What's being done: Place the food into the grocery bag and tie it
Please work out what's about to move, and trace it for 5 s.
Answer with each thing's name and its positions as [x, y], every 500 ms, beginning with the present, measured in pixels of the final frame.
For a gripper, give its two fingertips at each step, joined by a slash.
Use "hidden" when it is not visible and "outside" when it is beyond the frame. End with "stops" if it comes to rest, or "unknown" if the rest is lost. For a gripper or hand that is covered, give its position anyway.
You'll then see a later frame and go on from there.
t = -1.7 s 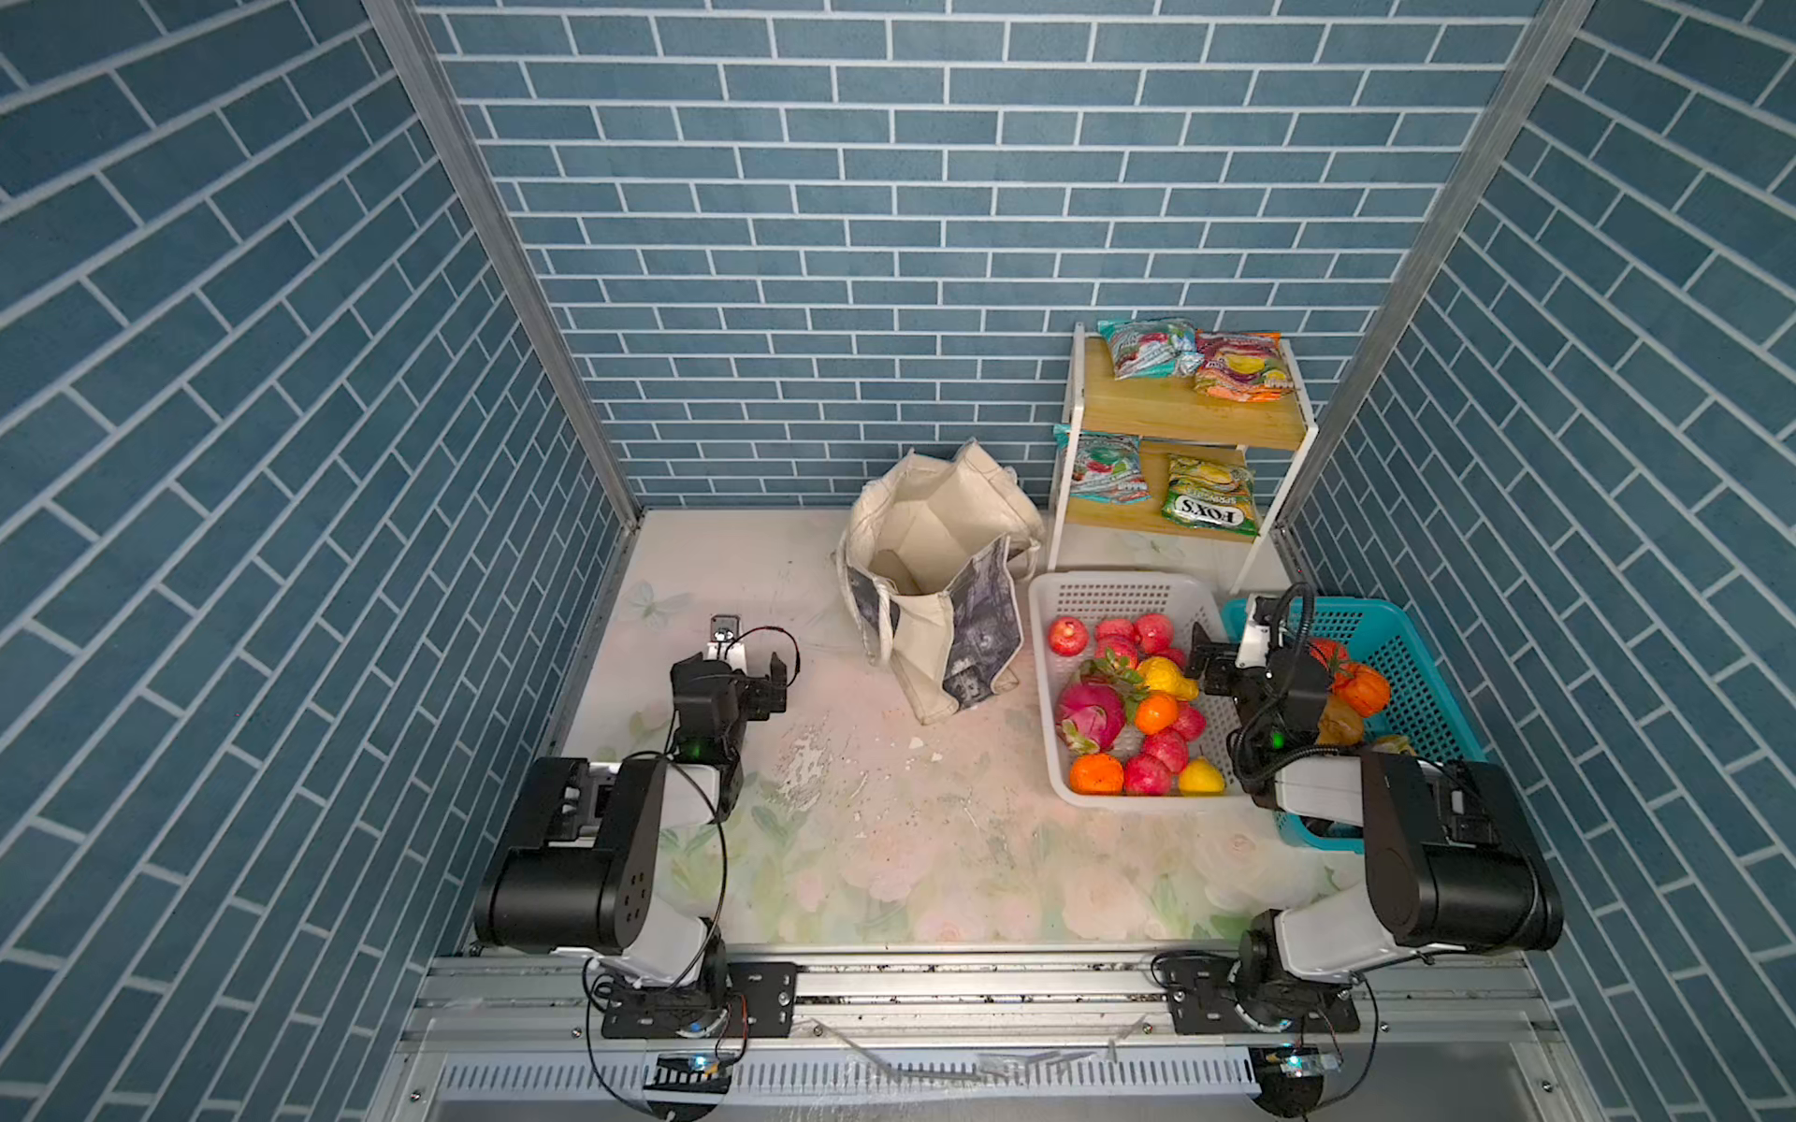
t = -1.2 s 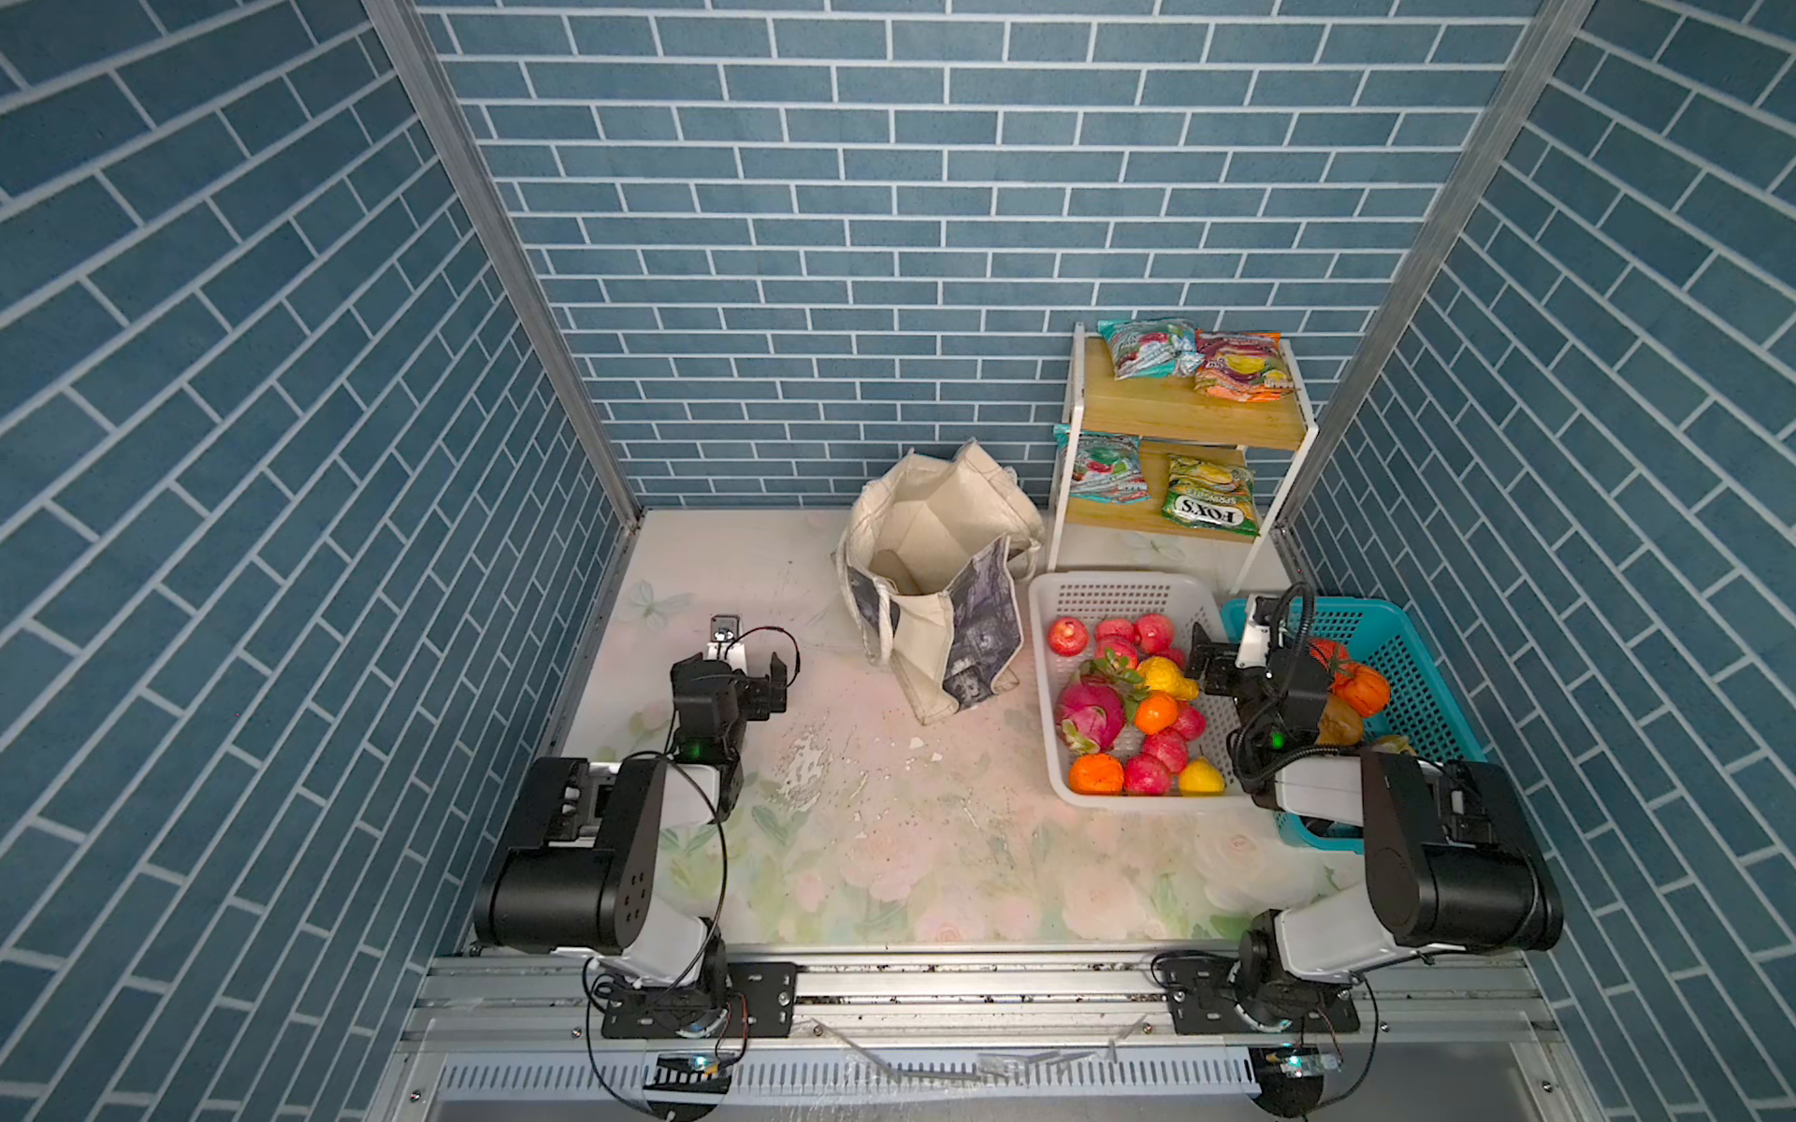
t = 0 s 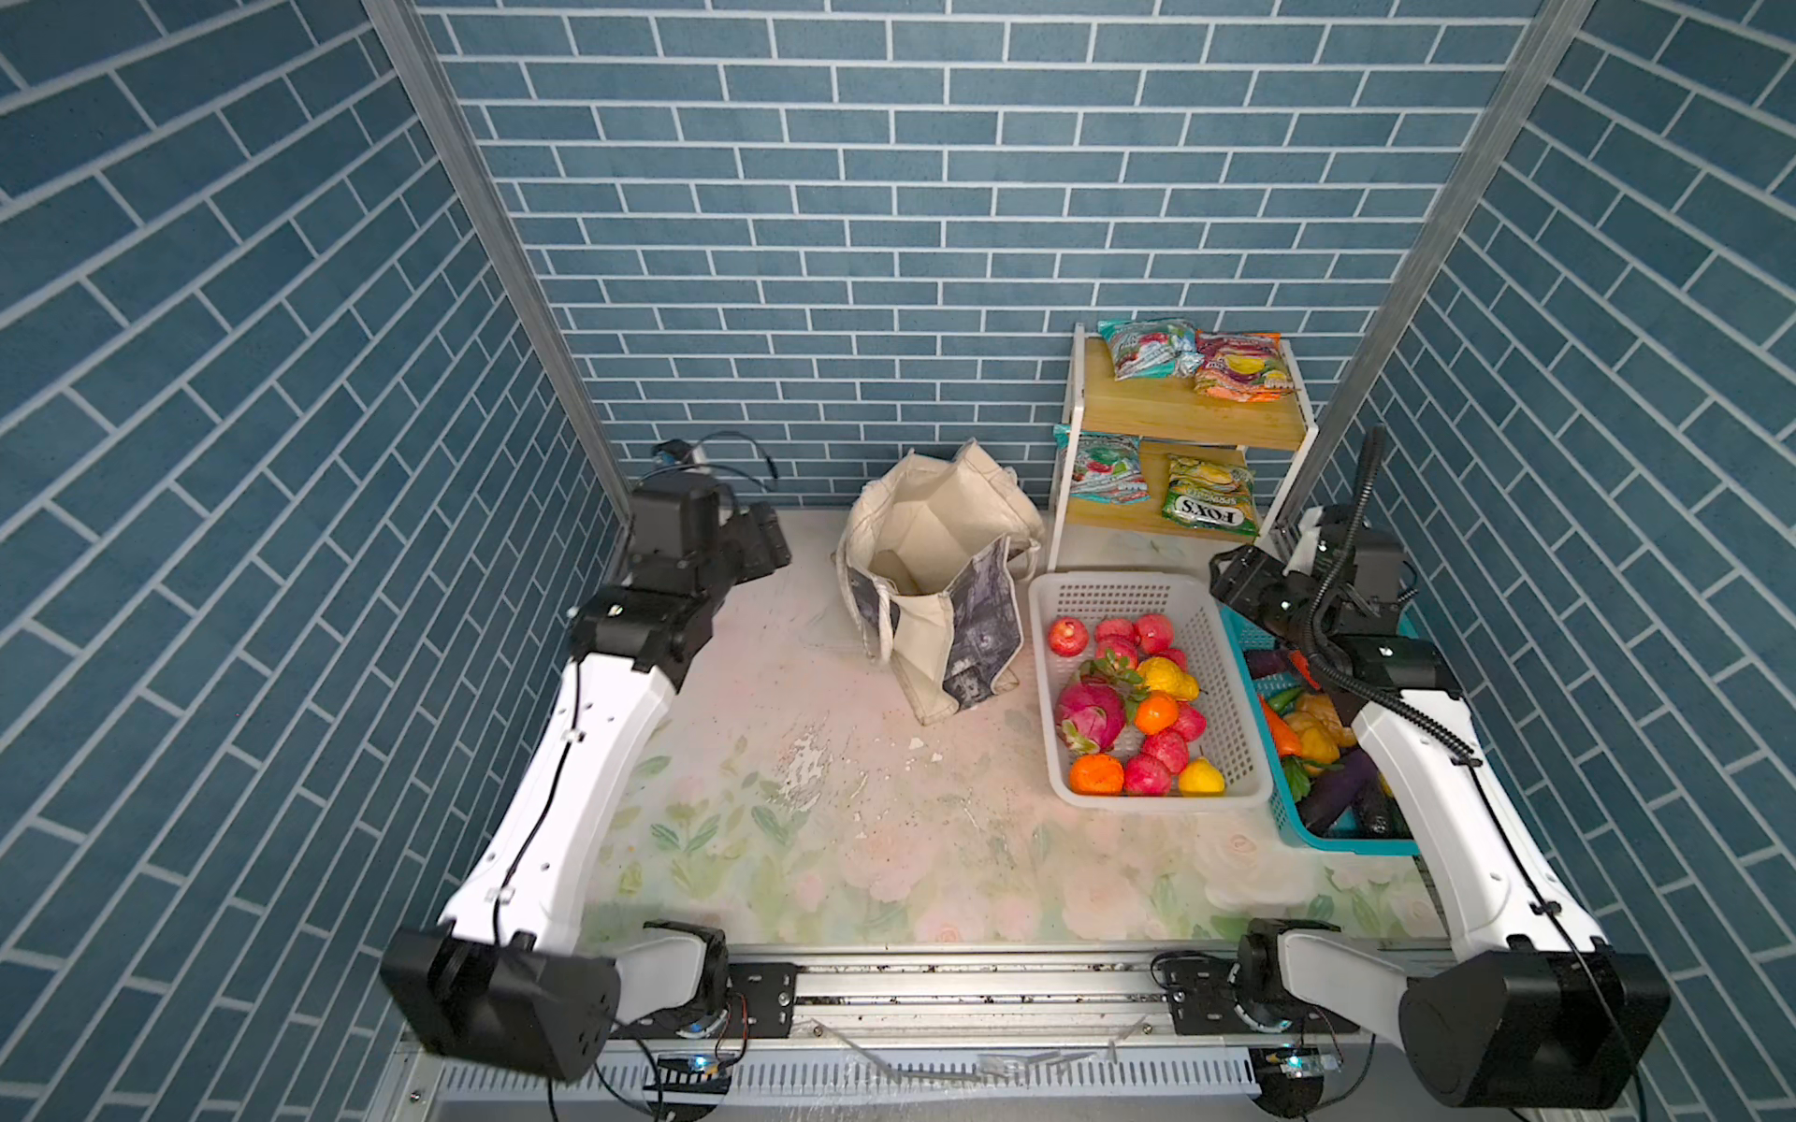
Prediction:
beige canvas tote bag: [940, 581] [939, 582] [937, 583] [884, 641] [876, 651] [882, 650] [900, 650] [916, 675] [924, 718] stops
left gripper: [775, 522]/[786, 555] [814, 546]/[821, 571] [853, 569]/[856, 586] [798, 623]/[798, 633] [786, 651]/[786, 659] [776, 651]/[776, 659] [760, 651]/[760, 659] [783, 665]/[783, 673] [827, 692]/[827, 701] [824, 693]/[823, 701] [816, 705]/[813, 714]
right gripper: [1212, 586]/[1221, 558] [1160, 593]/[1173, 567] [1108, 600]/[1125, 575] [1042, 591]/[1058, 567] [974, 583]/[988, 561] [977, 605]/[986, 586] [1041, 625]/[1043, 612] [1063, 664]/[1063, 653] [1039, 700]/[1039, 689] [1046, 694]/[1046, 682] [1079, 691]/[1080, 672]

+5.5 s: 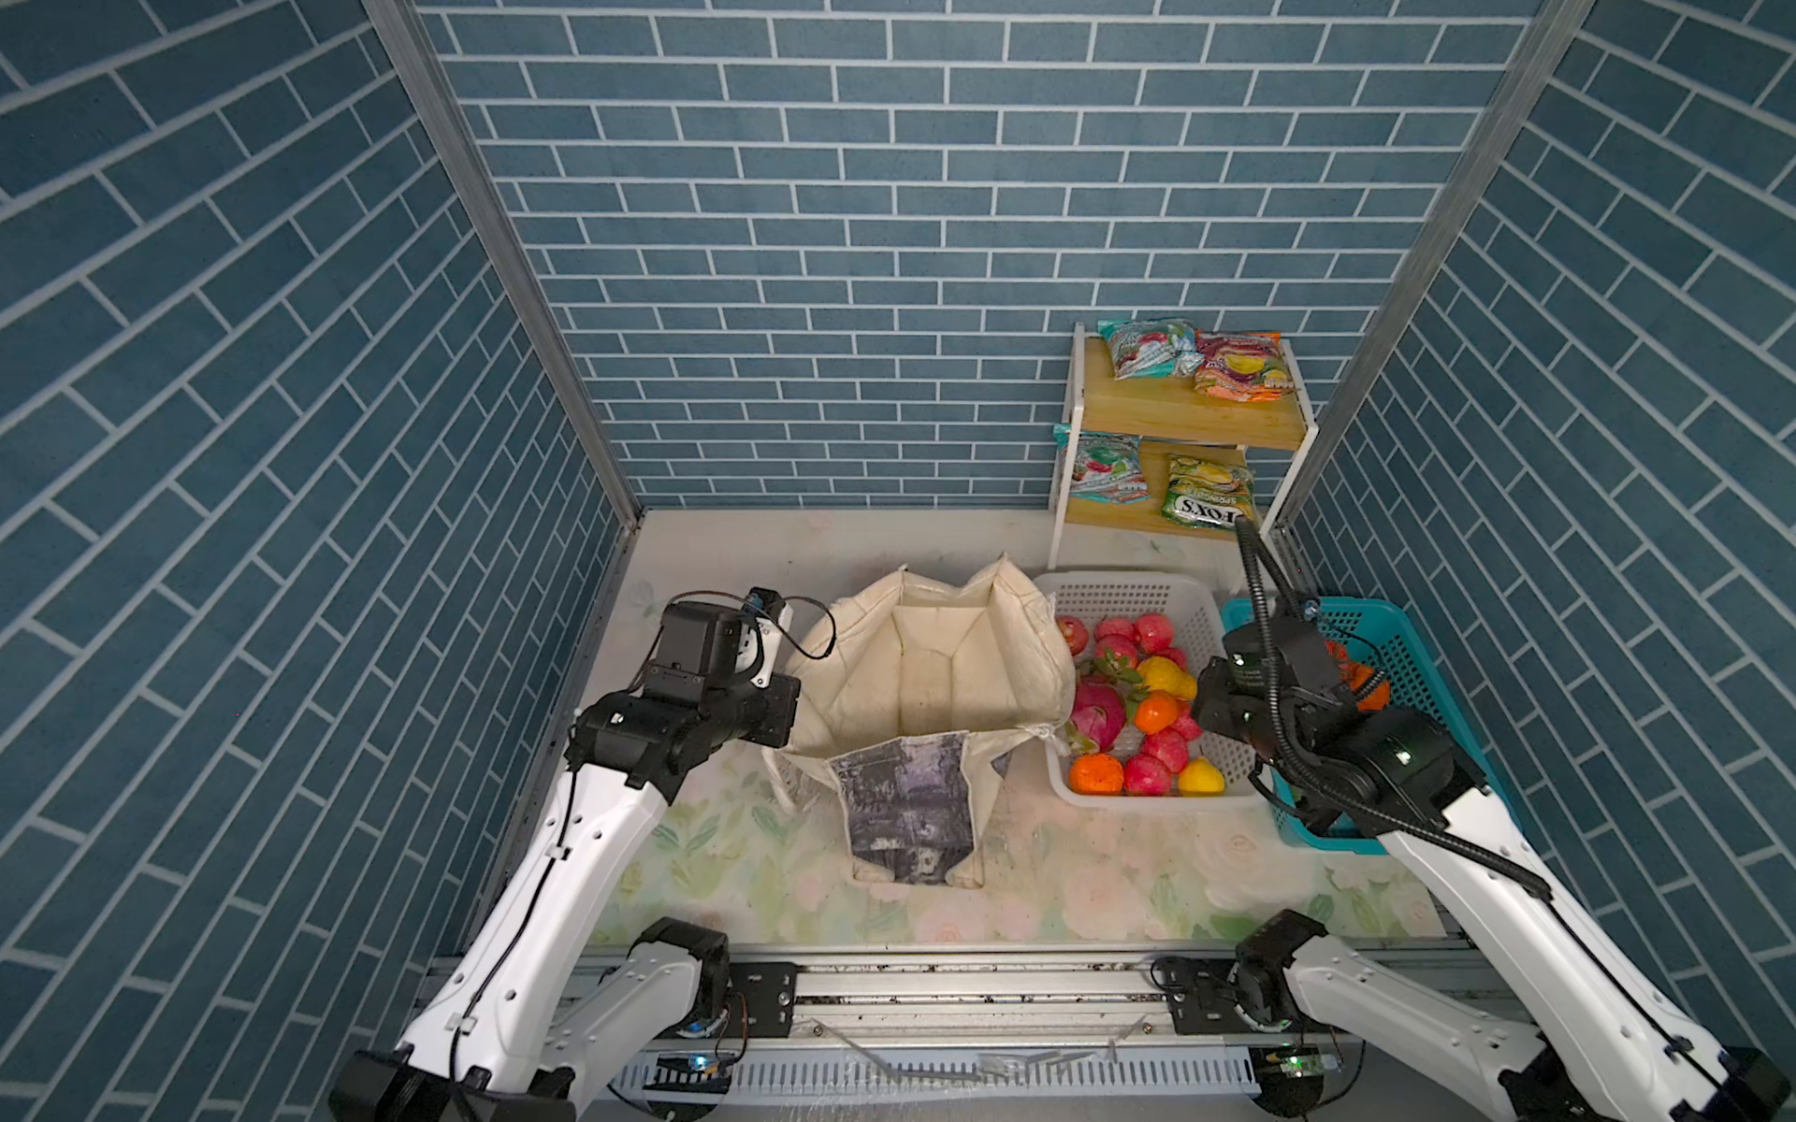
small orange with leafy stem: [1153, 710] [1153, 710] [1153, 710] [1153, 710] [1153, 710] [1153, 710] [1153, 710] [1174, 661] [1067, 640] [959, 670] [938, 691]
right gripper: [1198, 712]/[1207, 679] [1148, 724]/[1165, 687] [1148, 715]/[1167, 682] [1146, 713]/[1167, 684] [1147, 720]/[1166, 688] [1145, 722]/[1165, 691] [1145, 718]/[1165, 693] [1170, 673]/[1188, 646] [1073, 657]/[1083, 623] [964, 683]/[970, 649] [979, 687]/[984, 650]

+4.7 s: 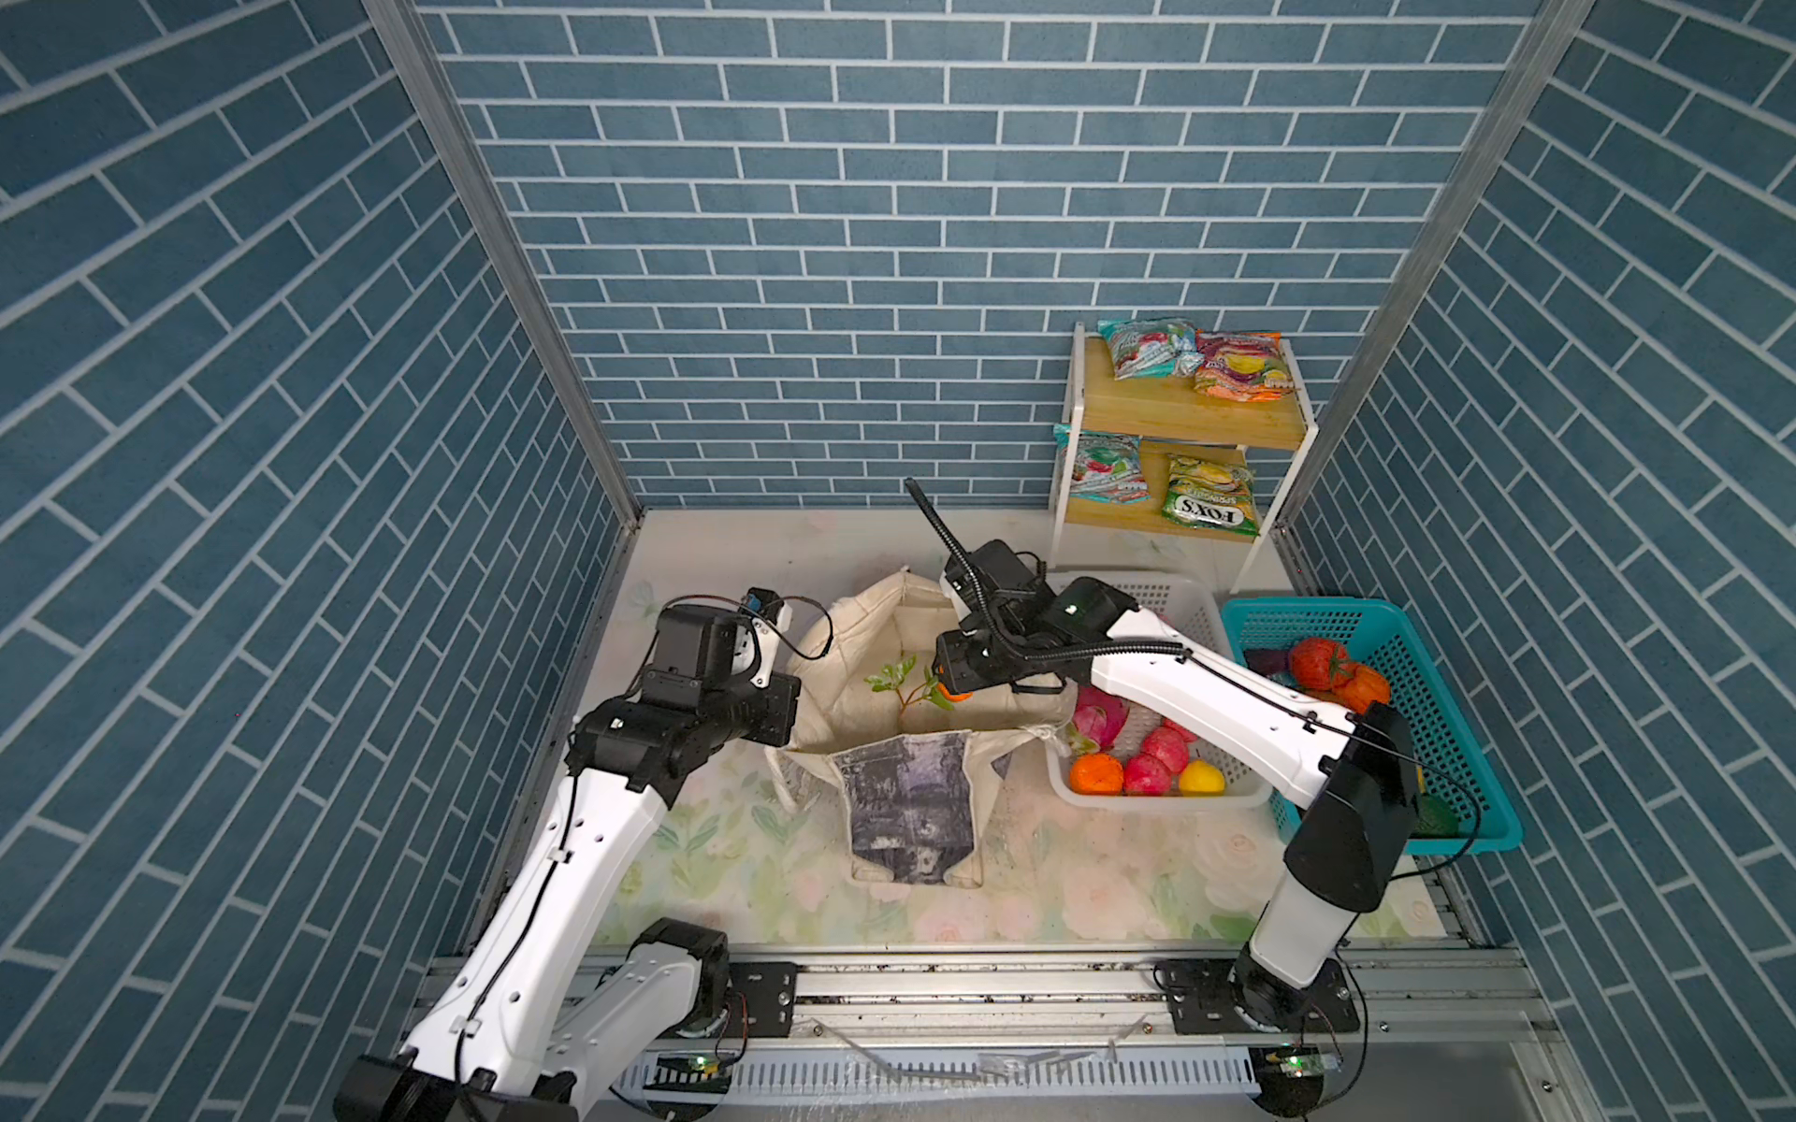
pink dragon fruit: [1092, 712] [1092, 712] [1092, 712] [1092, 712] [1092, 712] [1092, 712] [1092, 712] [1092, 712] [1096, 708] [1064, 648] [1005, 597]
right gripper: [943, 696]/[948, 662] [1004, 681]/[1008, 641] [1065, 666]/[1068, 621] [1125, 651]/[1128, 600] [1104, 716]/[1122, 670] [1084, 710]/[1108, 669] [1076, 710]/[1106, 675] [1075, 707]/[1106, 678] [1079, 705]/[1108, 679] [1054, 669]/[1068, 634] [1003, 642]/[1002, 599]

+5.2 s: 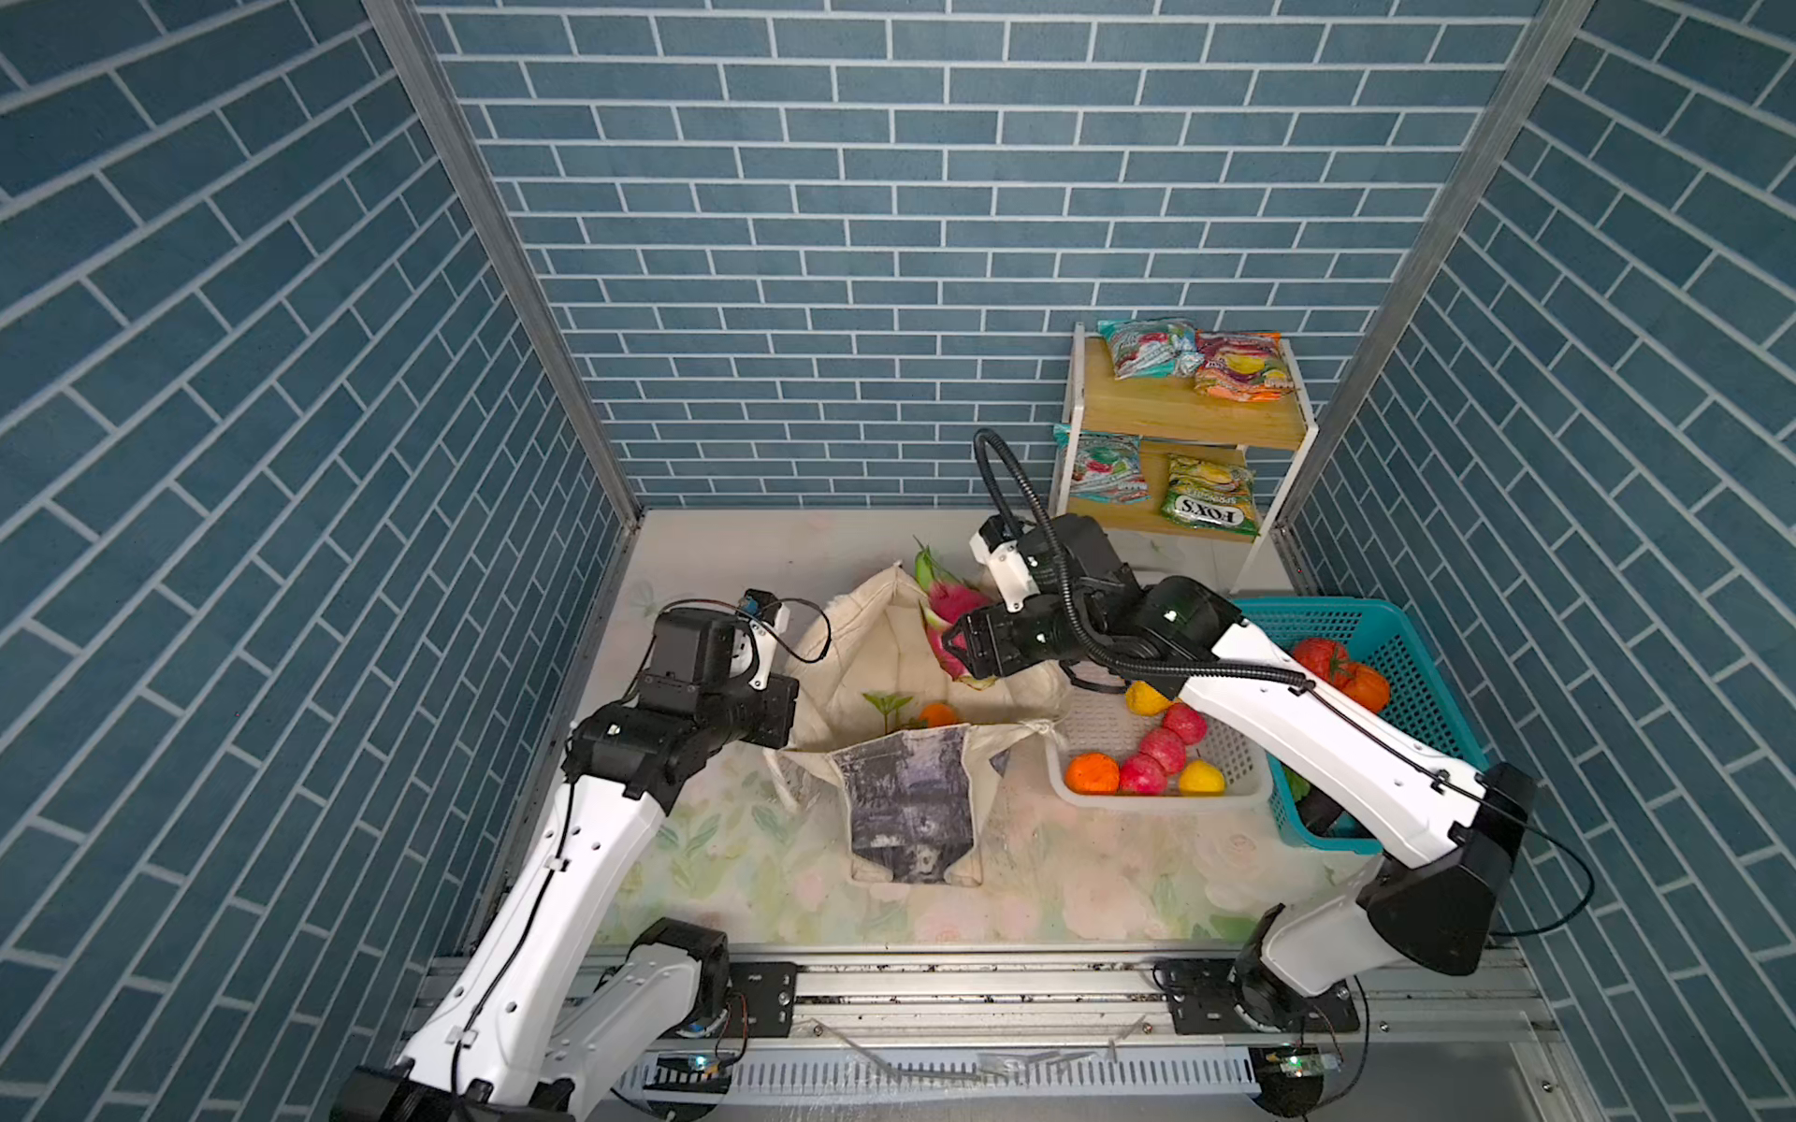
pink dragon fruit: [954, 614] [934, 620] [921, 632] [905, 657] [908, 697] [902, 717] stops
right gripper: [954, 659]/[951, 620] [940, 668]/[936, 627] [929, 682]/[925, 640] [917, 705]/[911, 663] [920, 732]/[916, 693] [908, 741]/[908, 703] [927, 727]/[923, 681] [1044, 661]/[1031, 602] [1157, 658]/[1172, 611] [1190, 656]/[1210, 617] [1182, 647]/[1201, 609]

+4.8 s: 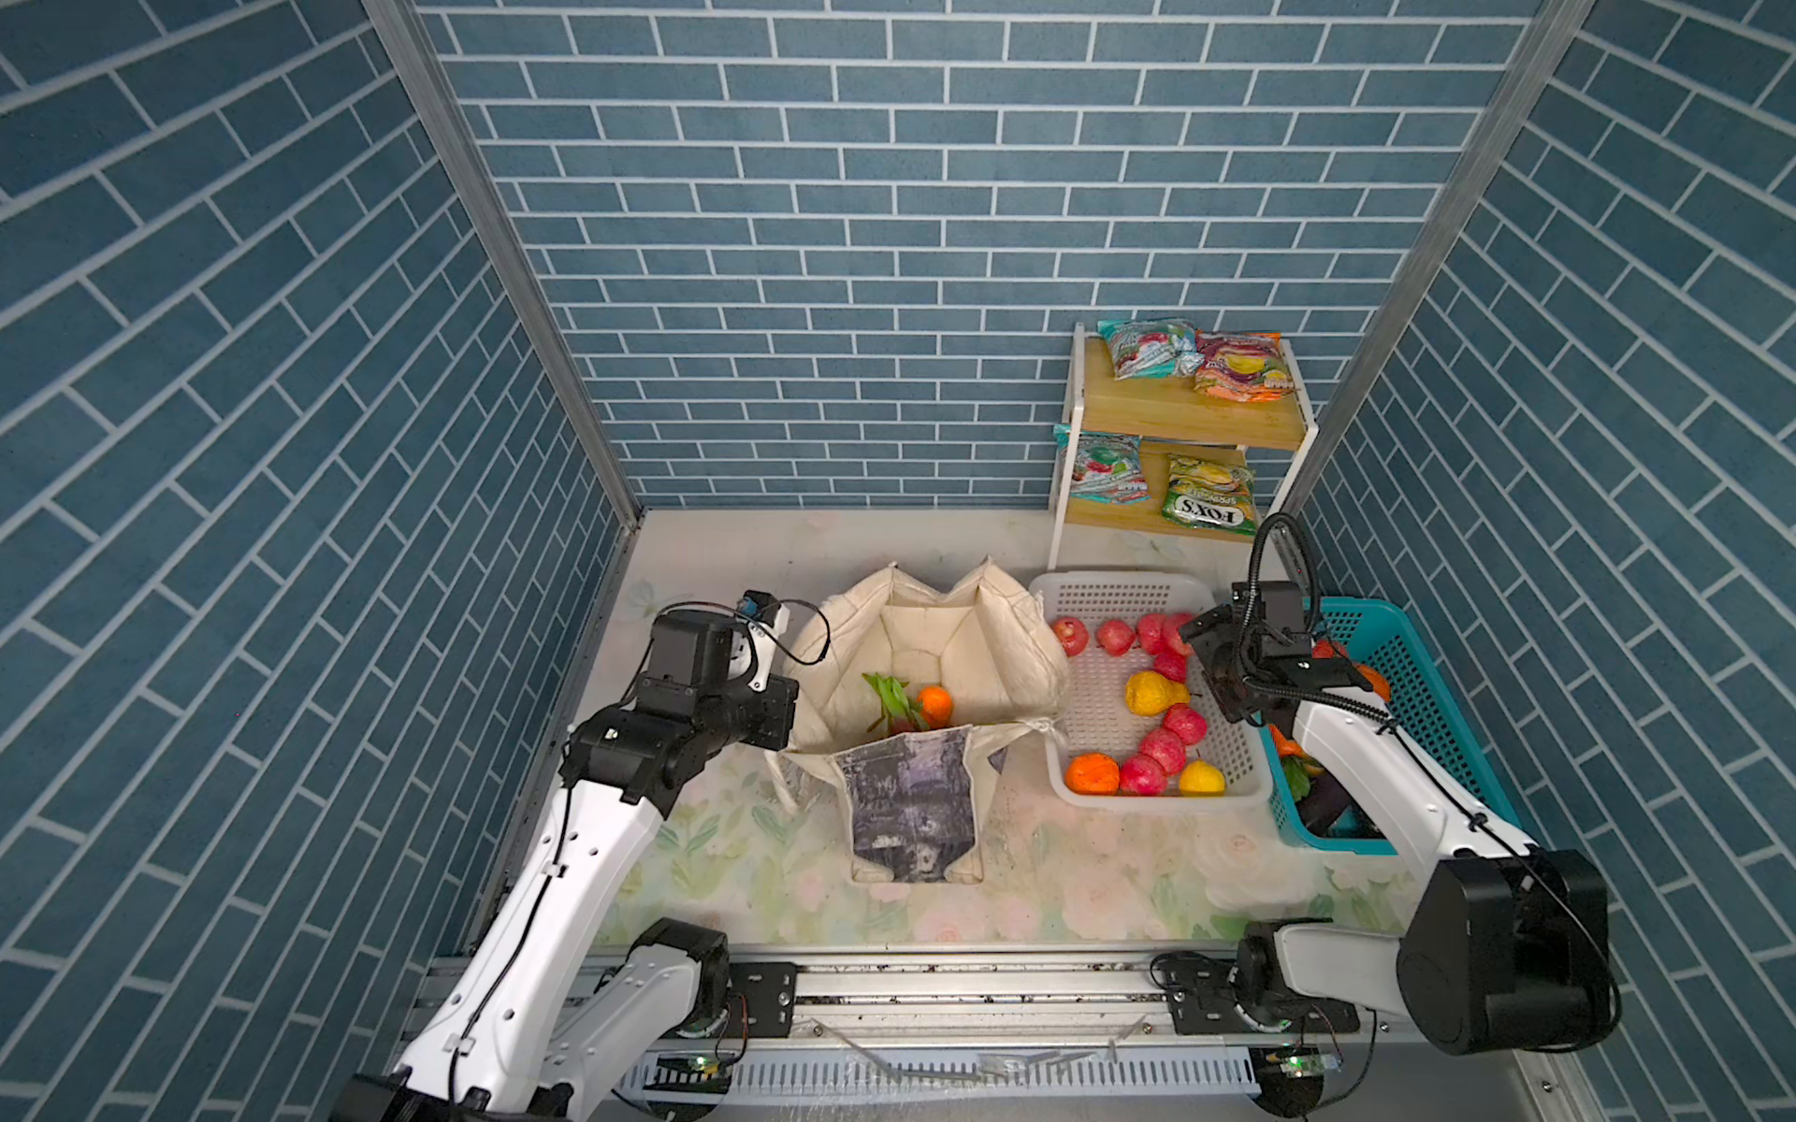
red apple: [1184, 634] [1184, 634] [1184, 634] [1184, 634] [1168, 588] [1061, 603] [945, 655] [910, 693] [902, 714] [891, 705] [871, 703]
right gripper: [1187, 648]/[1207, 611] [1174, 645]/[1194, 606] [1167, 640]/[1187, 603] [1170, 642]/[1187, 609] [1154, 604]/[1177, 571] [1054, 624]/[1069, 589] [940, 675]/[946, 639] [906, 711]/[910, 676] [896, 729]/[902, 697] [883, 730]/[897, 697] [939, 689]/[922, 642]

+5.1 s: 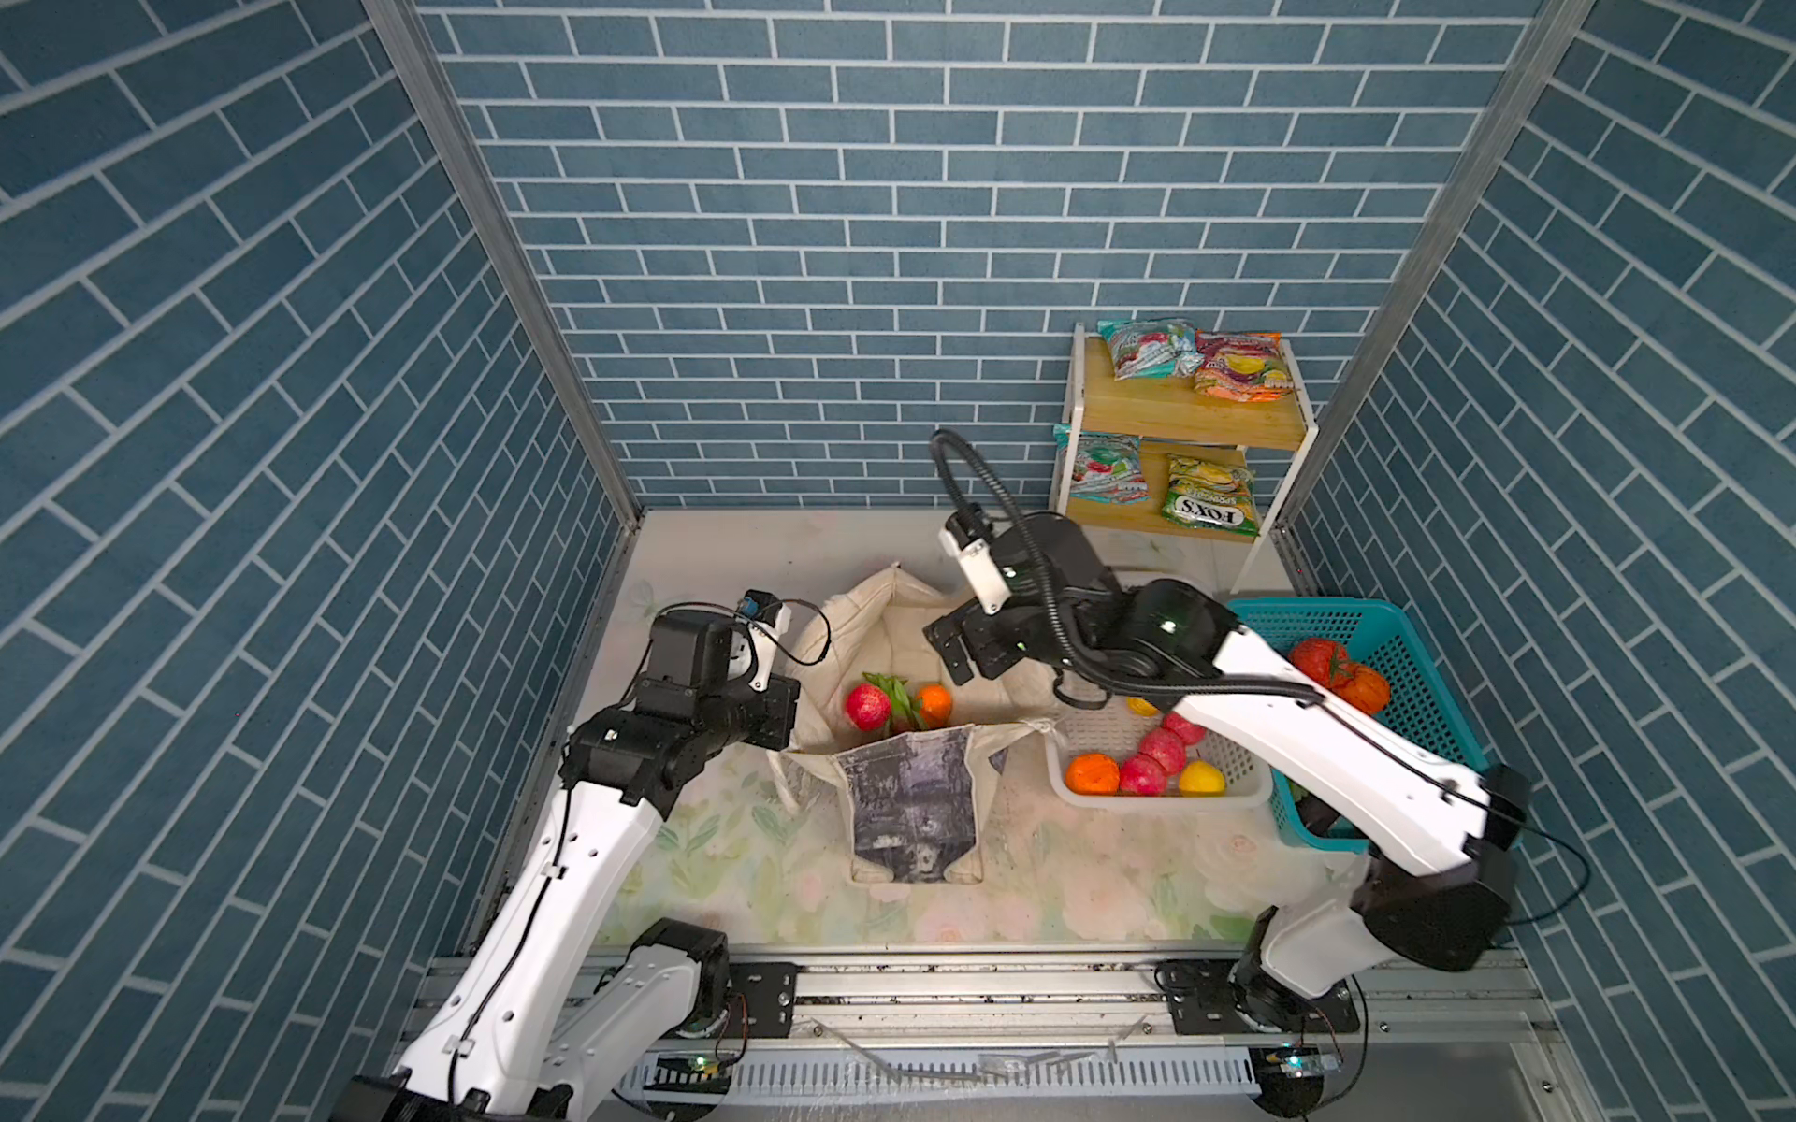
yellow pear: [1153, 690] [1153, 690] [1153, 690] [1153, 690] [1153, 691] [1152, 692] [1151, 693] [1155, 658] [1161, 615] [1033, 581] [966, 632]
right gripper: [954, 679]/[929, 628] [1094, 654]/[1091, 598] [1101, 679]/[1097, 628] [1107, 705]/[1102, 659] [1111, 710]/[1106, 666] [1114, 710]/[1110, 668] [1116, 710]/[1113, 670] [1128, 678]/[1127, 638] [1143, 639]/[1143, 597] [1030, 612]/[1025, 572] [963, 658]/[957, 620]

